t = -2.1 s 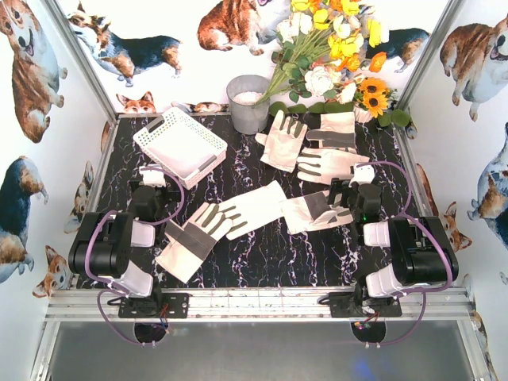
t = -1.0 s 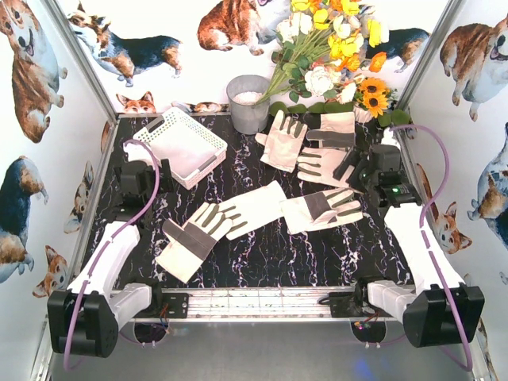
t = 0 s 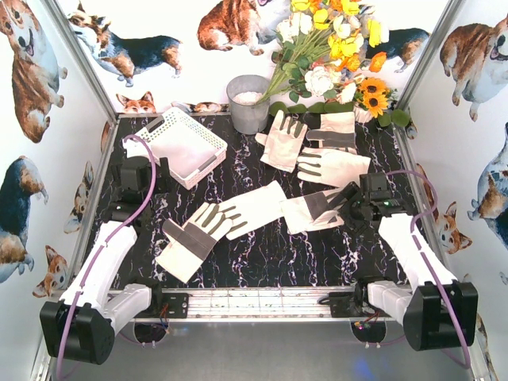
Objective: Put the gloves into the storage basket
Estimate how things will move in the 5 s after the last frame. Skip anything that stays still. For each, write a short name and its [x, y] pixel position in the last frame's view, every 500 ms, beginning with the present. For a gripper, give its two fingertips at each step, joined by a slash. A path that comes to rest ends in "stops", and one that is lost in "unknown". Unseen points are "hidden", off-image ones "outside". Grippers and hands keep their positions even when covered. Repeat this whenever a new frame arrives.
cream work glove with grey band: [320, 211] [320, 211] [321, 212] [310, 213] [293, 232] [276, 253] [280, 252] [278, 248] [259, 241] stops
cream glove with green-edged fingers: [252, 210] [252, 210] [252, 210] [252, 210] [252, 209] [252, 209] [251, 207] [248, 204] [236, 197] stops
robot's left gripper: [133, 180]/[162, 176] [133, 183]/[163, 179] [135, 183]/[165, 180] [179, 182]/[204, 187] [207, 202]/[226, 203] [234, 242]/[247, 240] [252, 236]/[261, 234] [265, 227]/[265, 227] [233, 226]/[233, 226] [222, 225]/[241, 221] [235, 221]/[254, 219]
robot's right gripper: [326, 209]/[340, 226] [317, 216]/[328, 228] [324, 223]/[324, 223] [309, 209]/[309, 209] [269, 239]/[270, 238] [290, 259]/[290, 259] [299, 256]/[300, 256] [297, 251]/[297, 251] [279, 236]/[279, 236] [273, 233]/[288, 232] [285, 237]/[303, 238]

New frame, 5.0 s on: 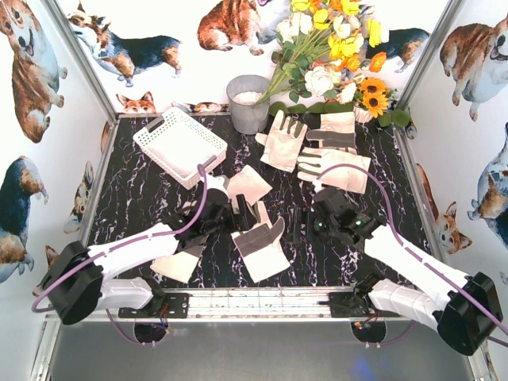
robot's left gripper: [236, 222]/[256, 220] [243, 232]/[259, 228] [243, 234]/[259, 231] [249, 232]/[265, 229] [250, 237]/[267, 235] [254, 249]/[266, 248] [250, 252]/[261, 251] [248, 252]/[260, 250] [246, 248]/[263, 247] [199, 246]/[216, 244] [194, 235]/[209, 235]
robot's right gripper: [286, 239]/[304, 240] [280, 231]/[292, 232] [282, 223]/[284, 223] [292, 242]/[293, 242] [292, 245]/[302, 247] [287, 244]/[289, 244] [280, 251]/[282, 252] [283, 246]/[285, 246] [290, 243]/[293, 244] [291, 238]/[297, 239] [293, 240]/[300, 241]

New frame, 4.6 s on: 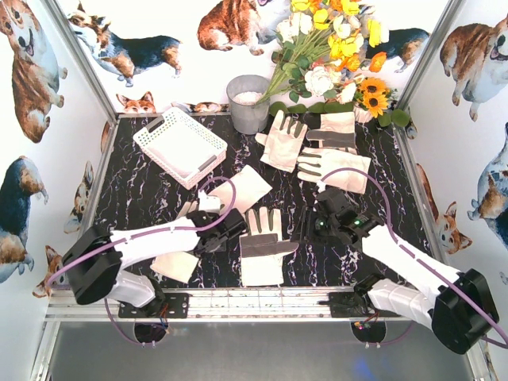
cream work glove with grey band: [184, 240] [179, 238] [176, 238] [175, 238] [179, 238] [204, 240] [214, 244] [214, 248] stops
cream glove with green-edged fingers: [233, 196] [232, 197] [232, 198] [232, 198] [234, 197] [245, 193] [249, 191] stops
robot's left gripper: [195, 244]/[213, 244] [196, 232]/[209, 233] [202, 238]/[202, 238] [188, 239]/[197, 239] [193, 240]/[200, 238] [222, 235]/[222, 235] [235, 246]/[237, 245] [206, 240]/[225, 234] [177, 246]/[193, 237] [176, 252]/[187, 244] [185, 248]/[187, 247]
robot's right gripper: [291, 239]/[298, 240] [293, 240]/[300, 242] [294, 241]/[301, 243] [294, 242]/[302, 243] [294, 241]/[302, 243] [294, 241]/[302, 243] [294, 242]/[303, 243] [289, 245]/[297, 247] [284, 252]/[291, 253] [279, 245]/[285, 245] [278, 244]/[286, 244]

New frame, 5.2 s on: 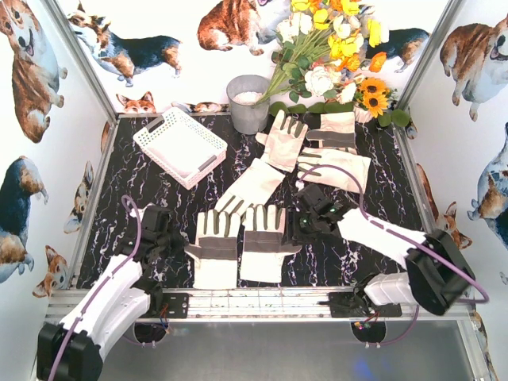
cream work glove with grey band: [216, 248] [217, 241] [220, 224] [248, 225] [274, 219] [278, 218] [280, 218] [280, 209] [269, 193] [265, 183] [259, 186]
robot's left gripper: [188, 243]/[188, 243] [204, 222]/[204, 222] [214, 201]/[214, 201] [249, 196]/[249, 196] [267, 191]/[267, 191] [273, 191]/[273, 191] [277, 191]/[277, 191] [249, 190]/[265, 183] [233, 198]/[247, 191] [247, 191]/[254, 189] [253, 188]/[253, 191]
robot's right gripper: [282, 243]/[291, 243] [277, 240]/[288, 241] [263, 239]/[276, 241] [262, 221]/[279, 222] [264, 220]/[285, 216] [265, 217]/[286, 212] [274, 212]/[276, 211] [280, 210]/[280, 210] [274, 190]/[275, 190] [273, 183]/[273, 183] [270, 188]/[270, 188]

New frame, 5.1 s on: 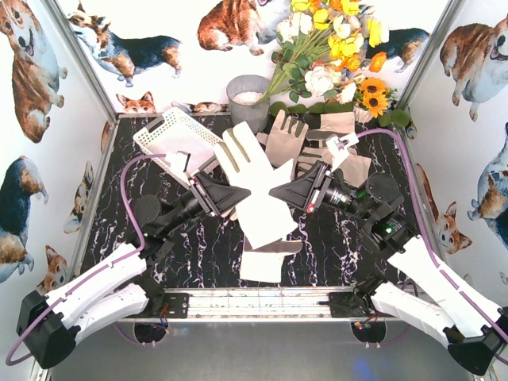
cream work glove with grey band: [256, 187] [258, 192] [260, 197] [263, 204] [267, 215] [274, 236] [267, 240] [266, 239] [266, 239] [266, 241] [267, 244]
robot's left gripper: [250, 189]/[250, 190] [244, 190]/[244, 190] [249, 199]/[249, 199] [252, 203]/[252, 203] [258, 215]/[258, 215] [264, 235]/[264, 235] [257, 236]/[257, 236] [256, 235]/[256, 235] [256, 235]/[256, 235] [255, 236]/[255, 236] [241, 234]/[246, 234]
robot's right gripper: [270, 190]/[270, 190] [271, 191]/[272, 191] [272, 197]/[279, 193] [278, 202]/[282, 201] [283, 220]/[283, 220] [286, 242]/[287, 242] [279, 244]/[279, 244] [277, 244]/[277, 244] [277, 244]/[278, 244] [277, 244]/[277, 244] [281, 248]/[282, 248]

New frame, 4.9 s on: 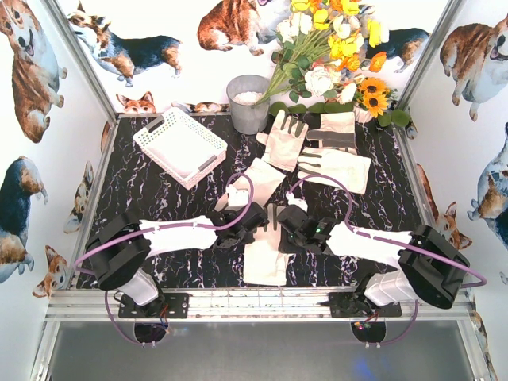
cream work glove with grey band: [267, 245] [269, 246] [271, 248] [272, 248] [274, 248] stops
cream work glove with grey band: [267, 244] [268, 245] [270, 246] [272, 247] [273, 247] stops
robot's left gripper: [246, 235]/[250, 235] [241, 230]/[250, 230] [253, 241]/[257, 241] [258, 243]/[260, 242] [258, 242]/[264, 241] [273, 248]/[276, 248] [266, 248]/[278, 248] [245, 246]/[263, 244] [244, 250]/[256, 247] [254, 250]/[262, 247] [262, 250]/[268, 247]
robot's right gripper: [280, 248]/[281, 248] [281, 248]/[282, 248] [282, 249]/[283, 249] [291, 249]/[297, 249] [303, 250]/[307, 250] [307, 252]/[310, 252] [302, 244]/[315, 245] [291, 261]/[306, 264] [289, 264]/[299, 267] [292, 265]/[293, 266] [293, 265]/[293, 265]

